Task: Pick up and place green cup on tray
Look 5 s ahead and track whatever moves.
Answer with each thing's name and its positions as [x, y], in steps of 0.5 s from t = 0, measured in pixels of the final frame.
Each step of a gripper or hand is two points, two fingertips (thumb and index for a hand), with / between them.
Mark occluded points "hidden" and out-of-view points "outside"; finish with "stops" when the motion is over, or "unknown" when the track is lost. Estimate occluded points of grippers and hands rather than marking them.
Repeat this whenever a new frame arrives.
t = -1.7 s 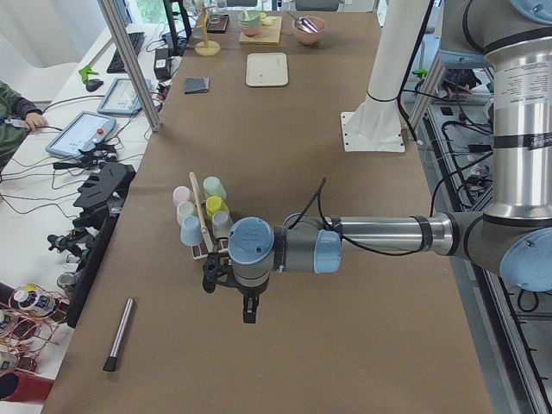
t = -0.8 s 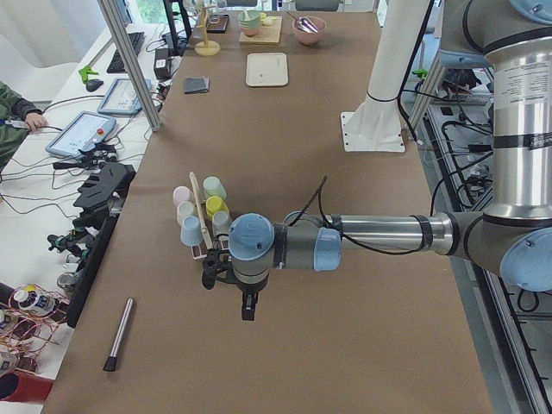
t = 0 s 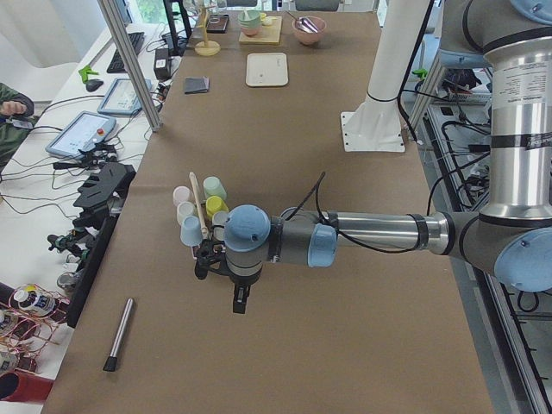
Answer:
cream rectangular tray: [267, 70] [267, 70] [267, 70] [267, 70] [267, 70] [267, 70] [267, 70] [267, 70] [264, 71] [260, 71] [258, 77]
robot's left gripper: [240, 305]/[246, 272] [232, 294]/[240, 262] [219, 274]/[231, 243] [198, 241]/[216, 218] [190, 206]/[212, 195] [189, 188]/[213, 187] [188, 165]/[213, 174] [199, 160]/[220, 176] [213, 160]/[231, 177] [217, 163]/[232, 178] [212, 171]/[226, 185]
robot's right gripper: [280, 7]/[282, 1] [280, 8]/[282, 1] [280, 7]/outside [273, 17]/[274, 9] [263, 31]/[266, 23] [261, 45]/[264, 38] [264, 54]/[267, 46] [264, 57]/[267, 51] [266, 57]/[267, 56] stops

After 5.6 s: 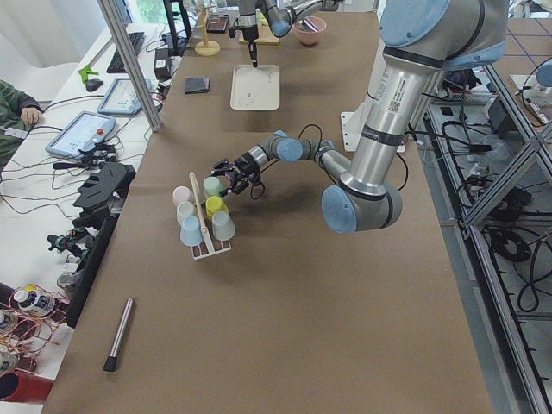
pale green cup: [215, 188] [215, 188] [215, 188] [215, 188] [215, 188] [214, 189] [213, 188] [212, 184] [211, 181] [210, 177] [207, 163]
cream rectangular tray: [255, 87] [260, 103] [265, 119] [270, 127] [275, 131] [272, 131] stops
person's hand: [23, 117]/[28, 124] [24, 118]/[30, 125] [26, 120]/[31, 127] [26, 120]/[31, 127] [26, 120]/[32, 127] [26, 120]/[32, 127] [26, 120]/[32, 127] [23, 118]/[29, 125] [12, 111]/[15, 119] [2, 104]/[2, 113] outside
robot's left gripper: [207, 182]/[220, 196] [207, 188]/[219, 203] [206, 190]/[218, 204] [206, 190]/[218, 204] [207, 191]/[218, 205] [207, 194]/[215, 205] [207, 193]/[215, 203] [205, 189]/[213, 199] [205, 185]/[212, 196] [204, 180]/[211, 190] [202, 168]/[209, 179]
robot's right gripper: [256, 70]/[256, 70] [263, 89]/[263, 88] [264, 101]/[264, 100] [269, 108]/[269, 108] [272, 110]/[272, 110] [273, 110]/[273, 110] [273, 109]/[273, 109] [272, 110]/[273, 107] [263, 96]/[266, 91] [254, 70]/[258, 64] [250, 40]/[253, 32]

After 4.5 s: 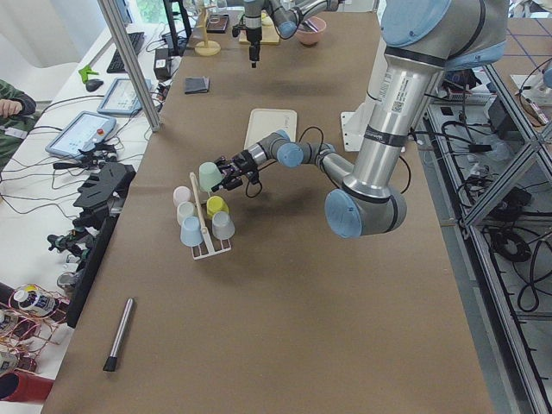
pale green cup: [210, 177] [207, 163] [205, 149] [204, 137] [213, 130] [223, 122] [235, 115] [252, 109] [262, 108] [265, 114] [268, 119]
robot's left gripper: [204, 180]/[211, 190] [202, 168]/[209, 179] [199, 151]/[206, 163] [197, 136]/[204, 150] [202, 121]/[208, 137] [215, 111]/[224, 125] [229, 103]/[241, 110] [247, 99]/[260, 99] [255, 100]/[268, 97] [257, 109]/[269, 105] [258, 114]/[269, 109]
robot's right gripper: [254, 70]/[258, 64] [250, 40]/[253, 32] [257, 20]/[260, 12] [268, 4]/outside outside outside outside stops

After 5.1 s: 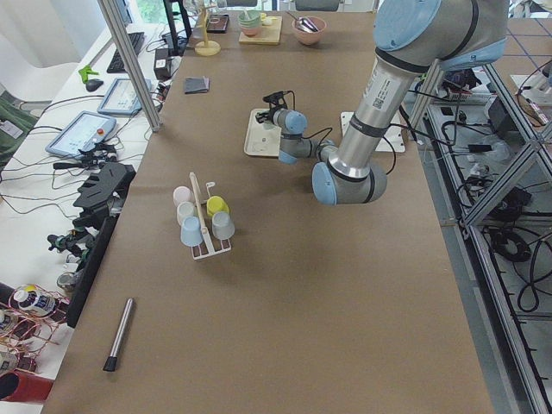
robot's left gripper: [258, 114]/[270, 110] [260, 116]/[272, 112] [260, 118]/[273, 114] [259, 126]/[276, 120] [260, 128]/[276, 122] [261, 122]/[279, 116] [253, 113]/[271, 108] [227, 131]/[244, 126] [196, 144]/[215, 144] [159, 148]/[181, 151] [153, 194]/[176, 185]

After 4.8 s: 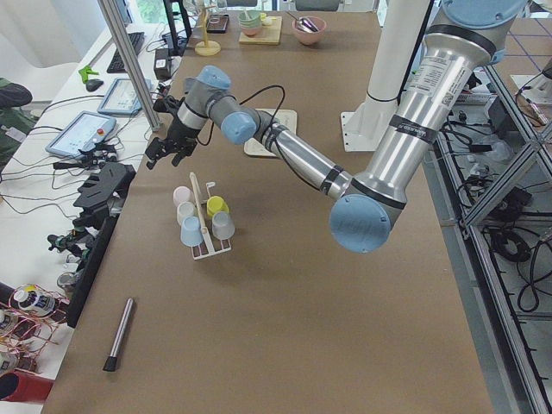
robot's left gripper: [150, 169]/[173, 166] [179, 236]/[198, 216] [237, 290]/[246, 260] [260, 310]/[264, 278] [261, 311]/[265, 280] [262, 314]/[265, 282] [263, 321]/[266, 289] [264, 323]/[266, 291] stops

